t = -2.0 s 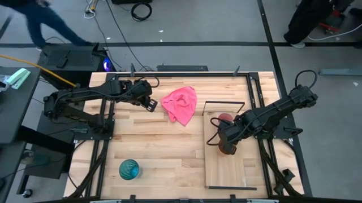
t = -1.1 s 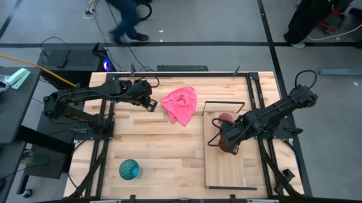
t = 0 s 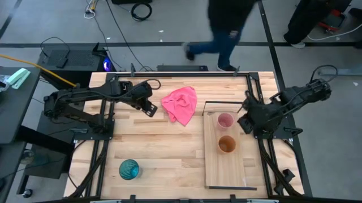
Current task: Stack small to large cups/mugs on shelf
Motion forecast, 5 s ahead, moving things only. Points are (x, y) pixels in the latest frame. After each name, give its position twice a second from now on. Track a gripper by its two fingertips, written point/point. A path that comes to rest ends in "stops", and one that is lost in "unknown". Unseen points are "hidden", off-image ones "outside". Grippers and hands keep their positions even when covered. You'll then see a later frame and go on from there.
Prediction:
teal ribbed cup: (130, 169) (130, 169) (130, 169) (130, 169) (130, 169) (130, 169) (131, 168) (134, 165) (149, 158) (173, 145) (184, 146)
robot's left gripper: (150, 107)/(152, 109) (141, 137)/(143, 138) (123, 148)/(125, 149) (124, 165)/(125, 165) (122, 163)/(124, 163) (122, 163)/(124, 163) (123, 163)/(125, 164) (124, 164)/(125, 164) (136, 161)/(136, 161) (160, 132)/(160, 132) (175, 140)/(175, 140)

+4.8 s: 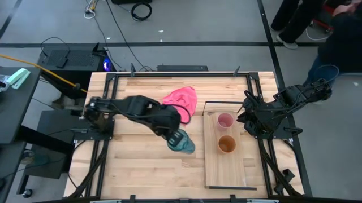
teal ribbed cup: (181, 142) (189, 153) (192, 158) (192, 160) (192, 161) (193, 163) (194, 164) (196, 166) (195, 165) stops
robot's left gripper: (172, 135)/(172, 135) (182, 147)/(182, 147) (185, 152)/(186, 153) (186, 154)/(186, 155) (184, 155)/(184, 155) (185, 157)/(187, 159) (189, 159)/(191, 161) (190, 159)/(192, 161) (188, 155)/(189, 158) (172, 138)/(174, 140) (161, 132)/(162, 133)
robot's right gripper: (237, 121)/(238, 118) (237, 121)/(238, 118) (236, 121)/(236, 118) (235, 121)/(235, 118) (234, 122)/(235, 119) (234, 122)/(235, 119) (234, 122)/(235, 119) (234, 122)/(235, 119) (234, 122)/(235, 119) (229, 126)/(229, 124) (221, 130)/(220, 126)

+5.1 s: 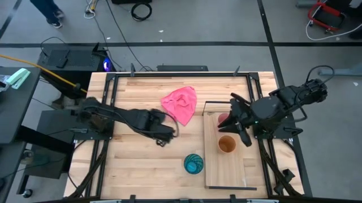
teal ribbed cup: (193, 164) (193, 164) (193, 164) (193, 164) (193, 164) (193, 164) (193, 164) (194, 163) (196, 160) (202, 153) (224, 153)
robot's left gripper: (154, 130)/(155, 131) (138, 129)/(138, 129) (142, 133)/(143, 134) (145, 134)/(146, 135) (145, 134)/(146, 135) stops
robot's right gripper: (219, 131)/(218, 127) (210, 132)/(210, 128) (203, 150)/(202, 146) (198, 161)/(197, 156) (194, 155)/(193, 151) (194, 158)/(194, 153) (195, 158)/(195, 154) (196, 158)/(195, 155) (193, 155)/(193, 155) (199, 138)/(199, 138) (225, 139)/(225, 139)

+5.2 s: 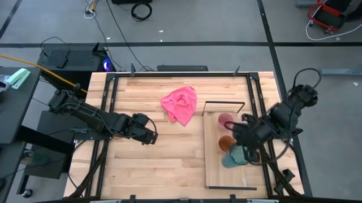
teal ribbed cup: (236, 156) (235, 164) (235, 170) (234, 171) stops
robot's left gripper: (148, 133)/(149, 134) (148, 133)/(149, 134) (148, 133)/(148, 134) (148, 133)/(148, 134) (148, 133)/(149, 134) (148, 133)/(149, 134) (149, 134)/(149, 134) (149, 134)/(149, 134) (148, 134)/(149, 134) (150, 134)/(150, 134) (159, 138)/(159, 138)
robot's right gripper: (237, 144)/(237, 144) (239, 154)/(239, 153) (233, 160)/(233, 160) (232, 162)/(232, 162) (232, 163)/(232, 162) (232, 164)/(232, 163) (229, 165)/(229, 163) (228, 164)/(228, 162) (229, 163)/(229, 161) (241, 155)/(241, 153) (257, 127)/(256, 125)

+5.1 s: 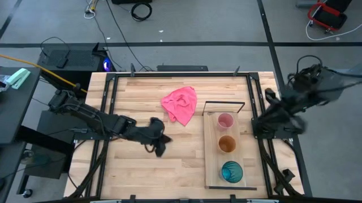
robot's left gripper: (170, 140)/(170, 141) (165, 126)/(165, 127) (132, 99)/(132, 100) (113, 87)/(112, 88) (103, 83)/(103, 84) (105, 88)/(105, 89) (113, 97)/(113, 98) (117, 100)/(117, 101) (124, 105)/(124, 106) stops
robot's right gripper: (259, 123)/(257, 121) (298, 151)/(294, 149) (314, 108)/(310, 107) (317, 100)/(313, 99) (327, 85)/(323, 84) (314, 94)/(311, 92) (284, 115)/(282, 113) (271, 131)/(268, 129) (261, 141)/(258, 139) (253, 138)/(251, 136) (239, 119)/(238, 117)

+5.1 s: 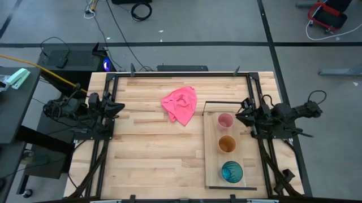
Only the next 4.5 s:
robot's left gripper: (125, 105)/(125, 106) (130, 110)/(130, 110) (130, 110)/(130, 112) (131, 111)/(131, 112) (136, 113)/(136, 113) stops
robot's right gripper: (236, 117)/(236, 114) (229, 112)/(229, 110) stops

